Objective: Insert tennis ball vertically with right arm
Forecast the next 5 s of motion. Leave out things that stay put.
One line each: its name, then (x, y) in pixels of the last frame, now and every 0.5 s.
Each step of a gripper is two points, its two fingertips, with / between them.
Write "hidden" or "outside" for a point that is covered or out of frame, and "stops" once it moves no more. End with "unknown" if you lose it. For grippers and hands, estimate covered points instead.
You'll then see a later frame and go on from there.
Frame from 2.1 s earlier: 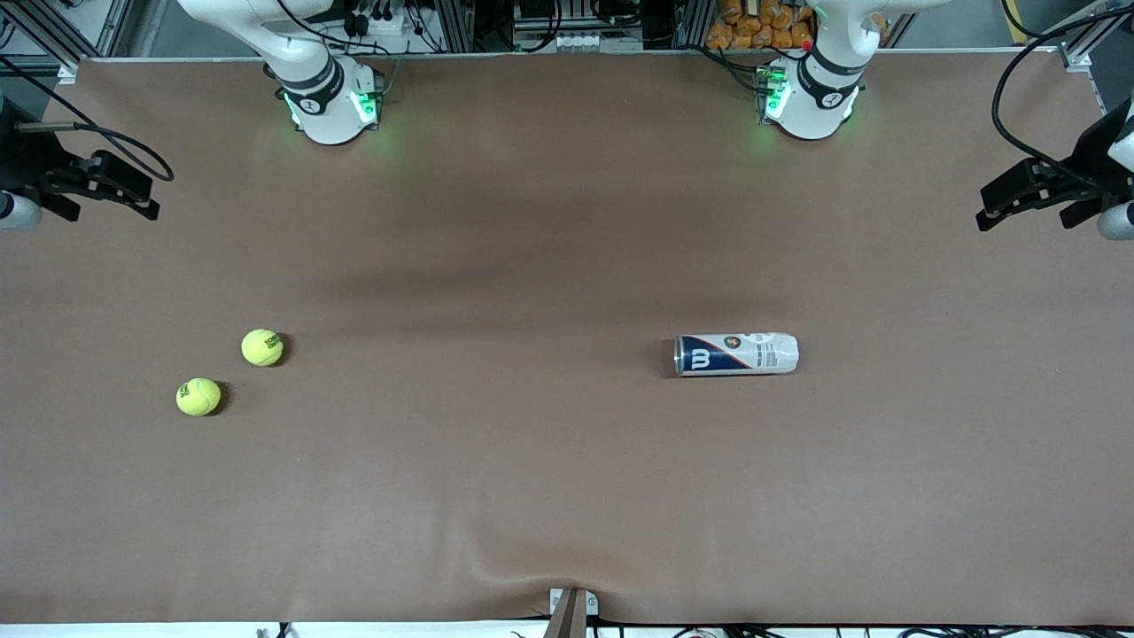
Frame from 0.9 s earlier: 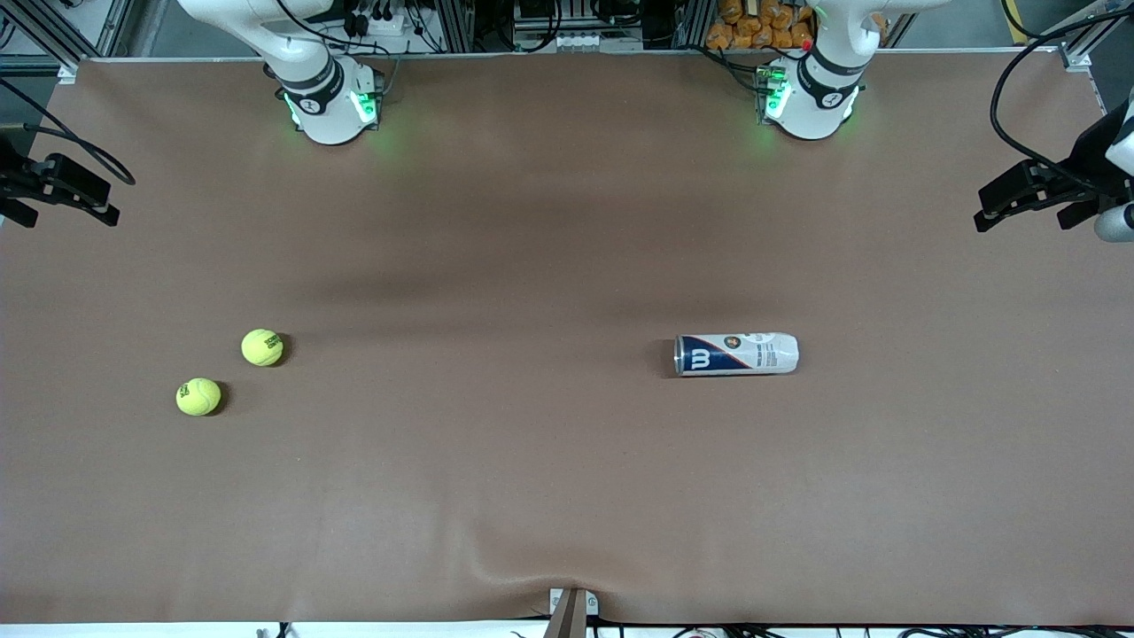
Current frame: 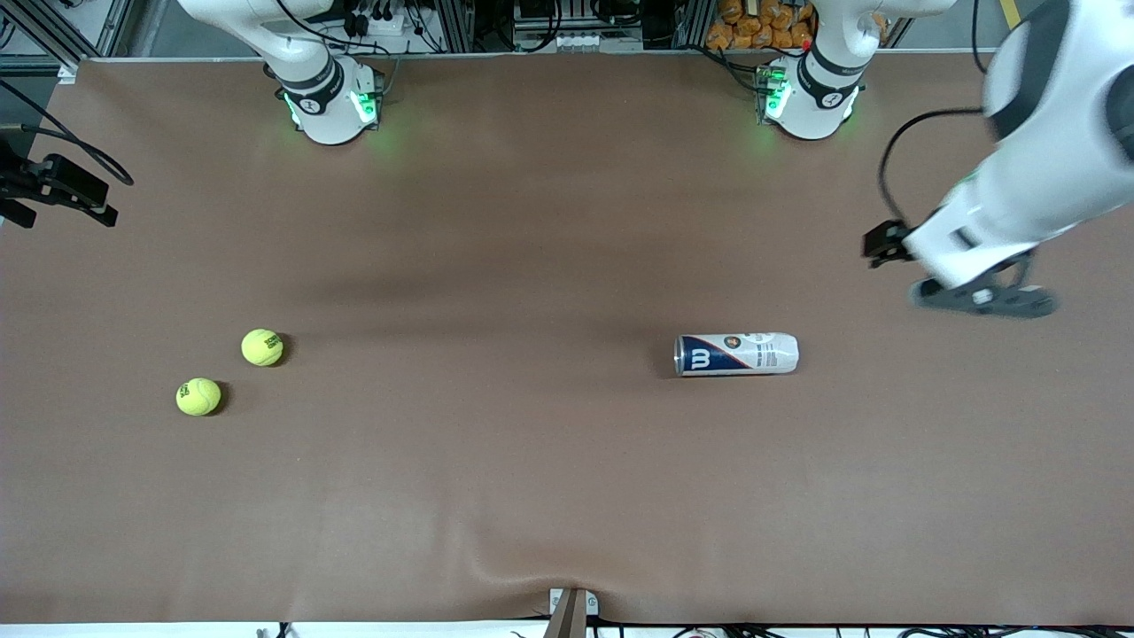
robot's left gripper: (876, 260)/(949, 267) (793, 279)/(856, 296) (752, 291)/(802, 327) (721, 306)/(759, 346) (684, 313)/(710, 352) (692, 333)/(717, 372) (693, 331)/(718, 370) (690, 331)/(712, 369) stops
robot's right gripper: (38, 222)/(113, 221) (45, 224)/(119, 223) (57, 232)/(130, 230) (84, 252)/(152, 251) (95, 262)/(160, 261) (135, 297)/(195, 297) (175, 320)/(230, 319) (195, 331)/(246, 331) (212, 346)/(261, 346) (221, 347)/(269, 348) (228, 346)/(275, 347)

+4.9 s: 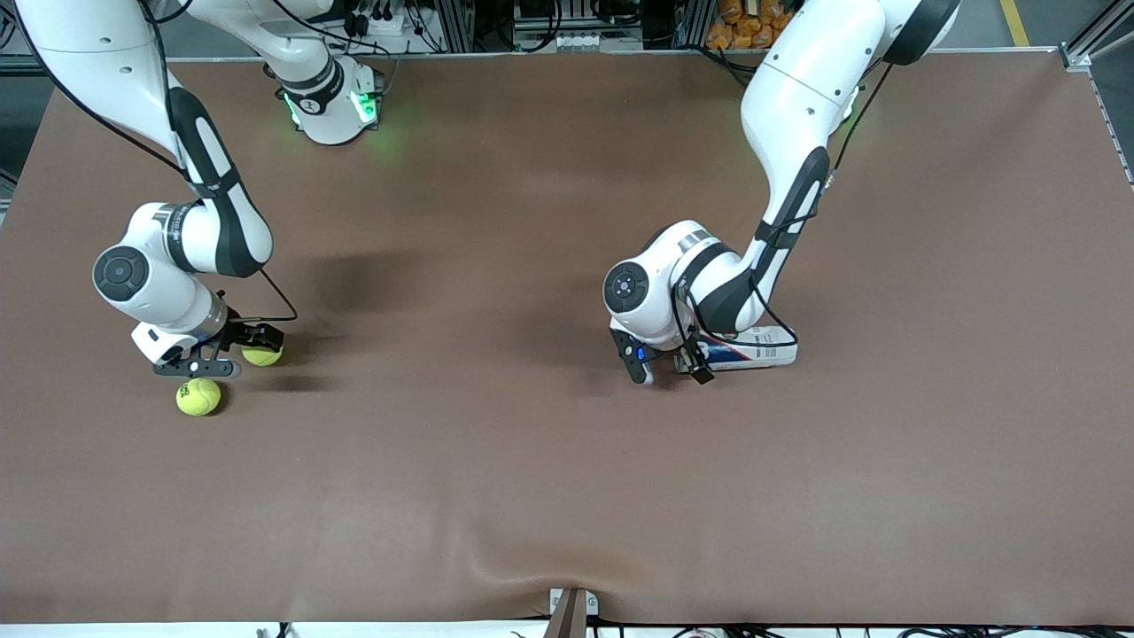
yellow tennis ball: (262, 347) (262, 347) (262, 348) (260, 349) (257, 351) (257, 351) (253, 349) (244, 348) (230, 350) (211, 349) (180, 342)
white and blue tennis ball can: (735, 349) (735, 349) (735, 349) (733, 348) (733, 349) (734, 351) (734, 351) (733, 352) (732, 354) (726, 349) (710, 341)
robot's left gripper: (685, 331)/(706, 369) (682, 330)/(701, 369) (682, 331)/(700, 369) (682, 333)/(699, 369) (681, 336)/(697, 373) (684, 337)/(701, 374) (684, 339)/(699, 375) (685, 342)/(698, 373) (683, 343)/(697, 374) (678, 339)/(693, 370) (661, 329)/(680, 361)
robot's right gripper: (228, 346)/(274, 347) (232, 346)/(277, 347) (237, 346)/(277, 347) (243, 348)/(274, 349) (241, 349)/(272, 350) (240, 349)/(272, 350) (240, 350)/(271, 351) (224, 349)/(257, 350) (211, 349)/(245, 349) (198, 351)/(233, 351) (160, 343)/(200, 343)

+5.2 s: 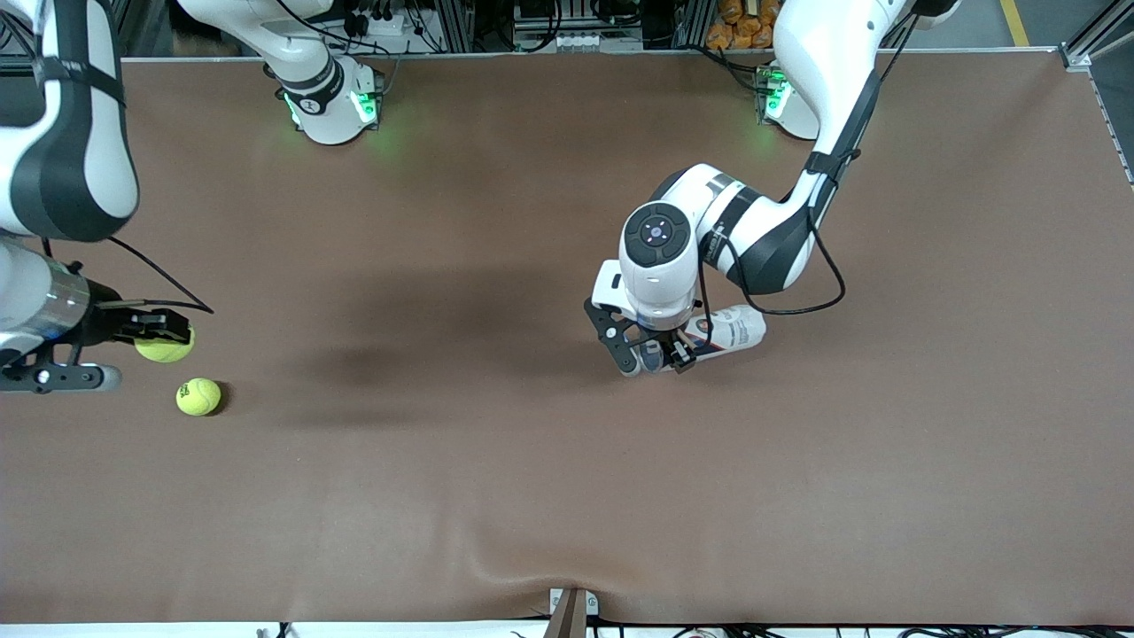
yellow tennis ball: (163, 337) (141, 327) (121, 316) (122, 303) (152, 287) (177, 278) (201, 270) (202, 257) (208, 249) (236, 256) (264, 268)
white and blue tennis ball can: (700, 339) (664, 350) (624, 358) (560, 358) (521, 358) (513, 368) (509, 379) (501, 380) stops
robot's left gripper: (652, 328)/(673, 360) (619, 340)/(646, 371) (583, 353)/(616, 380) (527, 343)/(563, 366) (491, 347)/(529, 370) (474, 346)/(511, 369) (481, 367)/(516, 390) (473, 366)/(507, 392) stops
robot's right gripper: (143, 338)/(185, 337) (116, 331)/(164, 330) (92, 318)/(147, 316) (89, 306)/(148, 304) (122, 286)/(181, 286) (148, 272)/(206, 275) (171, 265)/(228, 272) (170, 249)/(228, 258) (177, 242)/(238, 252) (204, 247)/(260, 261) (242, 261)/(295, 277)

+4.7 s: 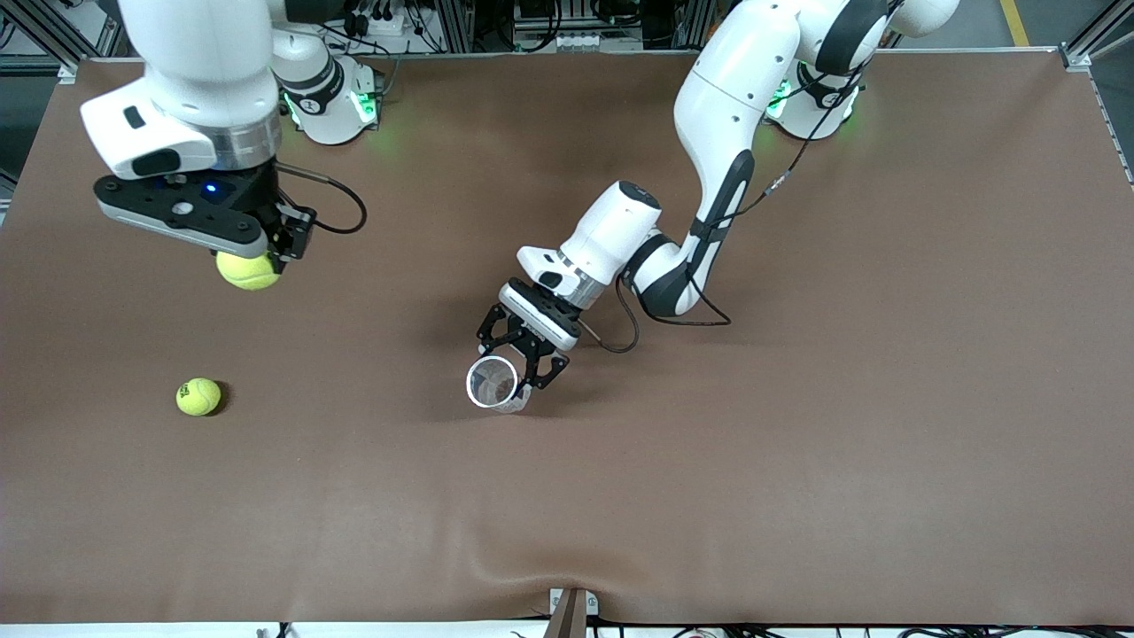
yellow tennis ball: (250, 260) (272, 272) (286, 276) (354, 317) (412, 369) (439, 376) (466, 383) (484, 386) (491, 386) stops
robot's right gripper: (223, 251)/(277, 267) (250, 263)/(301, 280) (260, 266)/(311, 283) (332, 306)/(377, 323) (395, 361)/(432, 378) (437, 383)/(468, 401) (464, 377)/(493, 397) (467, 375)/(496, 395) (471, 373)/(505, 396) (466, 369)/(509, 397) (479, 375)/(518, 404)

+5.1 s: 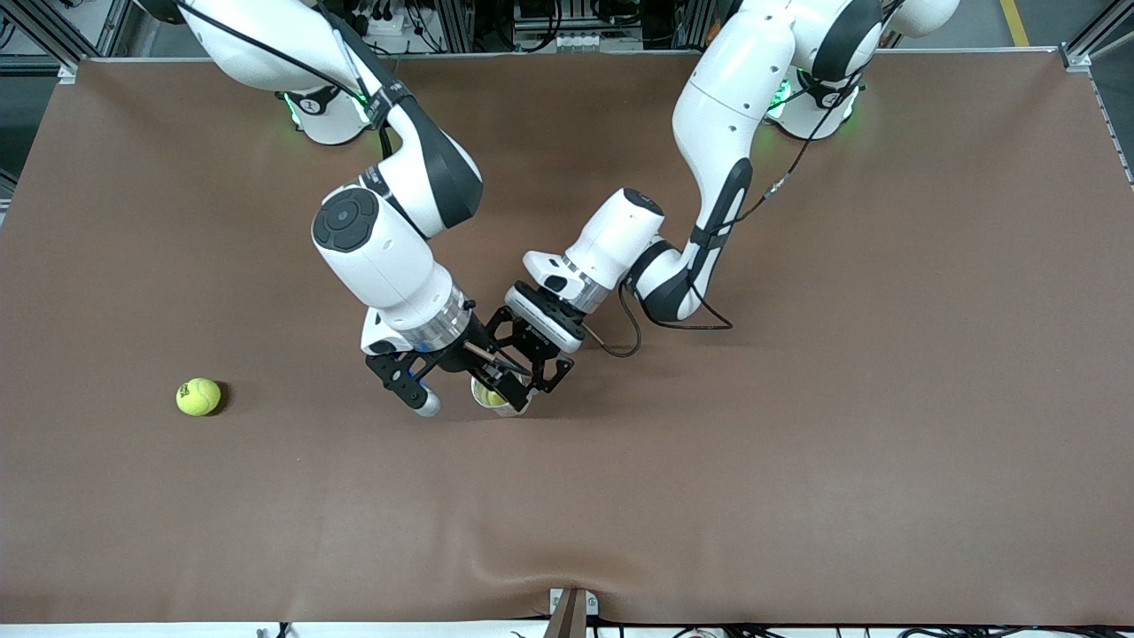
yellow tennis ball: (198, 397) (198, 397) (198, 397) (198, 397) (198, 397) (198, 397) (198, 397) (199, 397) (200, 397) (199, 399) (244, 400)
robot's right gripper: (482, 375)/(521, 405) (390, 383)/(433, 414) (231, 382)/(285, 400) (197, 390)/(253, 394) (160, 388)/(217, 386) (153, 387)/(209, 383) (154, 382)/(208, 379) (170, 389)/(223, 386) (174, 398)/(222, 395) (180, 404)/(216, 401) (225, 405)/(260, 405)

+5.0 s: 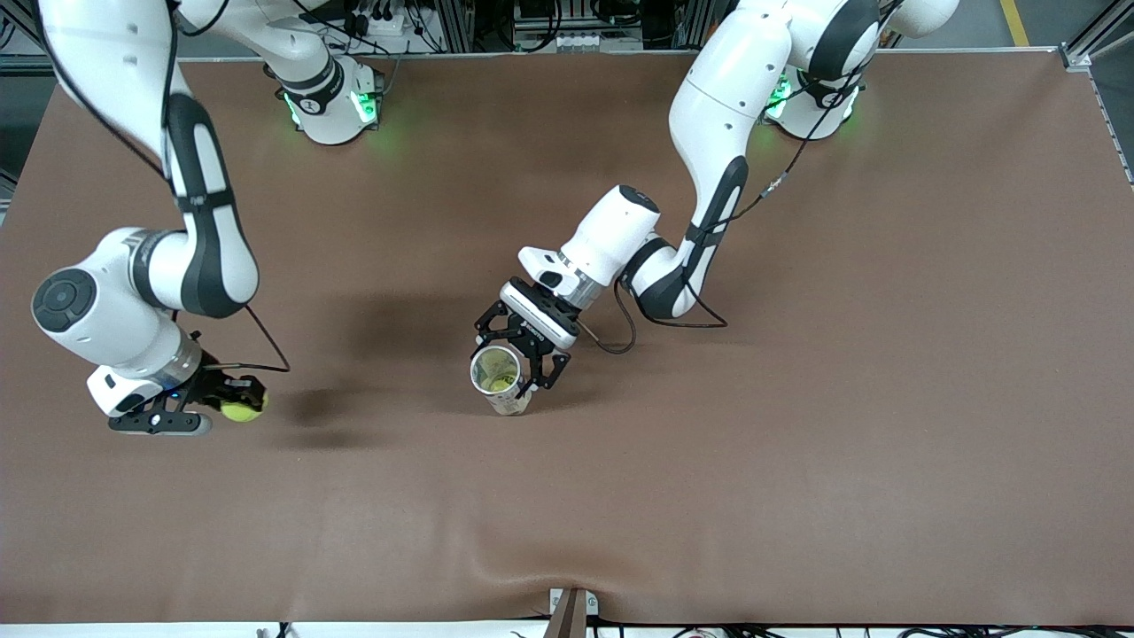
yellow tennis ball: (243, 401) (353, 379) (434, 361) (482, 361) (489, 365) (499, 373) stops
robot's right gripper: (224, 405)/(259, 406) (350, 372)/(381, 388) (427, 345)/(454, 367) (467, 354)/(492, 377) (469, 357)/(495, 381) (461, 351)/(498, 385) (347, 351)/(392, 380) (167, 296)/(226, 310) (46, 217)/(114, 221) (45, 186)/(114, 187) (49, 184)/(118, 186)

